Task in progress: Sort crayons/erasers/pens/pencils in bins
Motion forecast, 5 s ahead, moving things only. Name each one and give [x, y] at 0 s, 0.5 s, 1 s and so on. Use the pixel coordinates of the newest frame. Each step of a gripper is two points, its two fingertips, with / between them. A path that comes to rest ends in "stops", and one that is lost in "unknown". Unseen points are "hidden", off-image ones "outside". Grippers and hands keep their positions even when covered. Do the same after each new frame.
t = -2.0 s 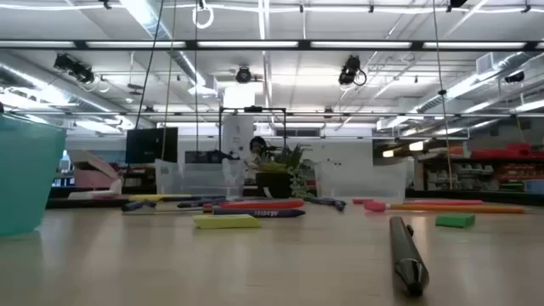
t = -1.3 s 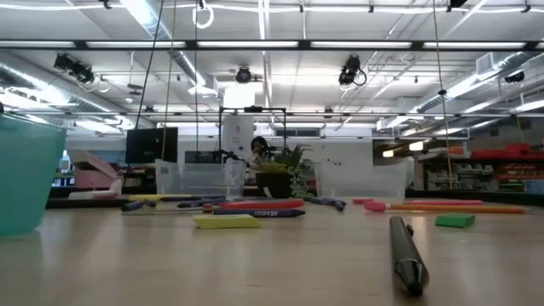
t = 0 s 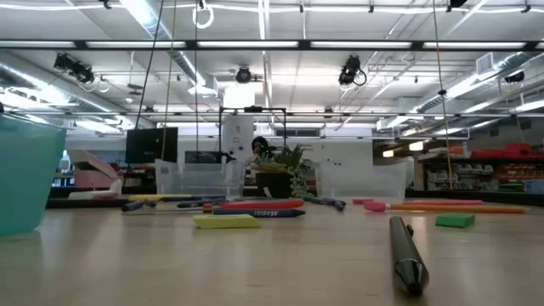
robot's left gripper: outside outside outside outside outside outside [189, 80]/[204, 70] [149, 142]/[165, 138] [133, 173]/[151, 171] [134, 191]/[149, 192] [139, 200]/[151, 201]
robot's right gripper: outside outside outside outside outside outside outside outside [391, 13]/[390, 19] [382, 41]/[382, 46] [383, 42]/[383, 47]

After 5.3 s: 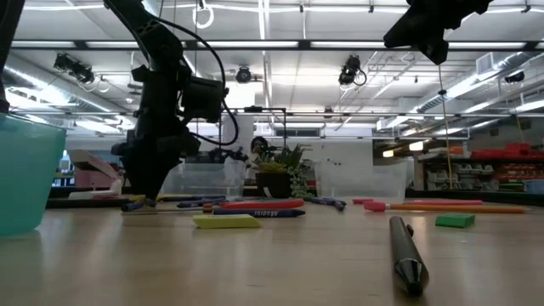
yellow pencil: [161, 197] [161, 197] [165, 185] [202, 137] [209, 129] [204, 148] [203, 179] [202, 192] stops
robot's left gripper: [138, 203]/[149, 204] [139, 204]/[145, 205] [136, 194]/[141, 195] [195, 136]/[199, 135] [194, 128]/[196, 128] [190, 157]/[192, 157] [187, 156]/[191, 157] [186, 137]/[193, 135] [162, 159]/[171, 157] [161, 182]/[171, 183] [175, 189]/[185, 189]

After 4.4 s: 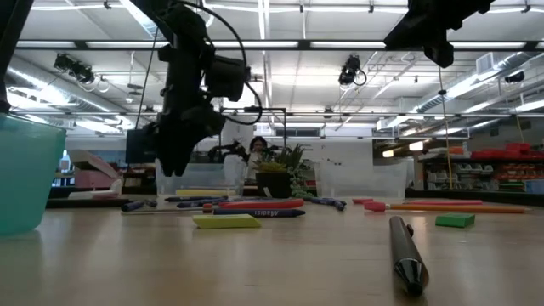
dark blue crayon: [188, 199] [188, 199] [188, 199] [188, 199] [188, 199] [193, 191] [224, 148] [267, 87] [310, 26] [327, 2] [327, 2]
robot's left gripper: [165, 178]/[176, 178] [170, 189]/[181, 190] [178, 190]/[189, 191] [176, 202]/[186, 203] [179, 204]/[184, 205] [182, 202]/[184, 202] [244, 139]/[245, 138] [307, 45]/[309, 42] [323, 10]/[324, 7] stops
robot's right gripper: [383, 45]/[385, 50] [385, 47]/[386, 53] [387, 51]/[389, 56] [386, 52]/[388, 57] [386, 52]/[388, 57] [386, 52]/[388, 57] [378, 42]/[379, 47] [360, 14]/[363, 24] [337, 9]/[341, 25] outside/[338, 11] outside/[334, 9]

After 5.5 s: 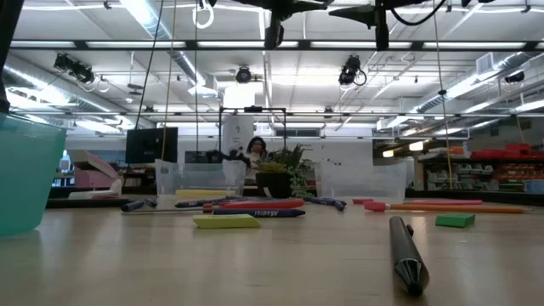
dark blue crayon: [327, 3] [327, 3] [327, 3] [327, 3] [328, 4] [328, 5] [328, 12] [347, 76] [350, 136] [355, 149] hidden
robot's left gripper: [325, 6]/[326, 3] [325, 7]/[326, 3] [325, 7]/[326, 3] [325, 7]/[326, 3] [326, 7]/[326, 3] [325, 8]/[327, 4] [319, 22]/[322, 11] [282, 23]/[286, 7] [276, 2]/outside [271, 2]/outside [241, 48]/[246, 39]
robot's right gripper: outside/[328, 15] [327, 2]/[328, 10] outside/[327, 4] outside/[327, 8] [322, 3]/[324, 15] [320, 7]/[320, 12] [321, 13]/[322, 17] [348, 76]/[350, 78] [351, 136]/[354, 138] [356, 147]/[360, 150] [347, 130]/[356, 140]

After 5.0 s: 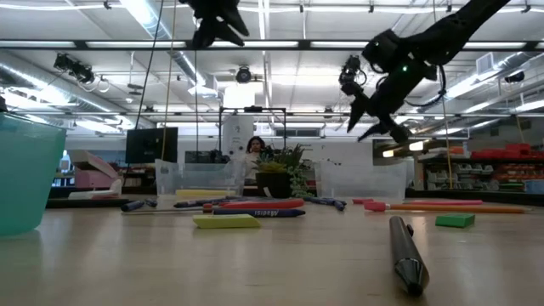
dark blue crayon: [200, 203] [200, 203] [200, 203] [200, 203] [200, 203] [200, 203] [200, 203] [200, 203] [201, 203] [224, 185] [271, 126]
robot's left gripper: [241, 48]/[246, 39] [236, 82]/[243, 75] [233, 134]/[244, 129] [210, 173]/[223, 172] [213, 183]/[225, 182] [218, 188]/[230, 187] [216, 193]/[227, 193] [213, 202]/[223, 202] [214, 206]/[219, 206] [234, 197]/[236, 197] [278, 122]/[280, 121]
robot's right gripper: [347, 130]/[356, 140] [338, 51]/[343, 65] [342, 17]/[345, 35] [345, 16]/[347, 35] [345, 17]/[347, 36] [344, 21]/[347, 39] [344, 23]/[347, 41] [344, 24]/[348, 42] [345, 25]/[348, 43] [344, 26]/[348, 44] [347, 31]/[351, 49]

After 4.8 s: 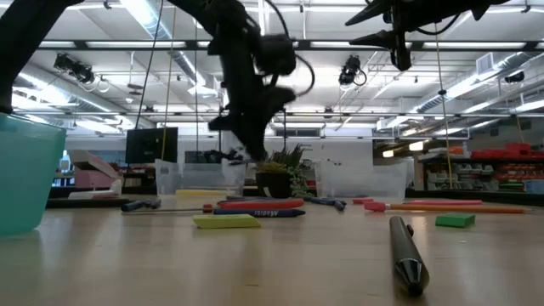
dark blue crayon: [250, 161] [303, 74] [318, 53] [334, 31] [340, 24] [340, 26] [344, 51] [348, 104] [350, 150] [349, 166] hidden
robot's left gripper: [259, 154]/[260, 154] [307, 71]/[308, 69] [334, 31]/[335, 28] [338, 27]/[339, 25] [344, 19]/[345, 17] [342, 24]/[343, 20] [327, 40]/[332, 29] [299, 23]/[304, 12] [293, 12]/outside [285, 21]/[290, 8] [258, 61]/[265, 52]
robot's right gripper: [344, 26]/[348, 44] [353, 36]/[358, 53] [339, 27]/[344, 47] [336, 24]/[341, 44] [331, 26]/[335, 44] [332, 29]/[333, 35] [337, 47]/[338, 50] [340, 111]/[342, 113] [353, 153]/[355, 155] [349, 150]/[358, 158] [337, 86]/[346, 100]

